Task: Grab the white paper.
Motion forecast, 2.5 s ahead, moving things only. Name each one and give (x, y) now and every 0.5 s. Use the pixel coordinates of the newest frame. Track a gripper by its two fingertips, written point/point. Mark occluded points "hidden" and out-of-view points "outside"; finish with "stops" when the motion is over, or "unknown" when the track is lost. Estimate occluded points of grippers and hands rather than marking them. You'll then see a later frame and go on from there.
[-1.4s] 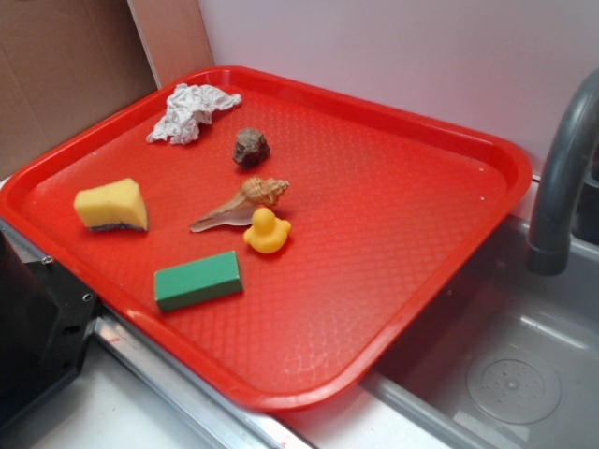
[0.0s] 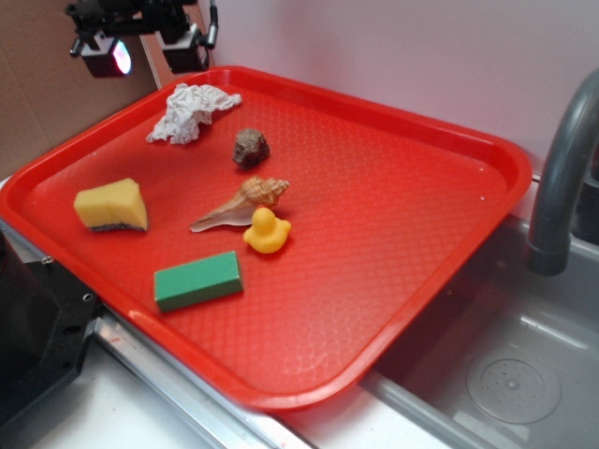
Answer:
crumpled white paper: (190, 111) (190, 111) (189, 112) (187, 114) (177, 125) (139, 79)
robot's right gripper: (119, 77)/(182, 74) (124, 83)/(185, 78) (150, 105)/(206, 100) (167, 129)/(217, 124) (177, 141)/(202, 139) (140, 87)/(158, 84)

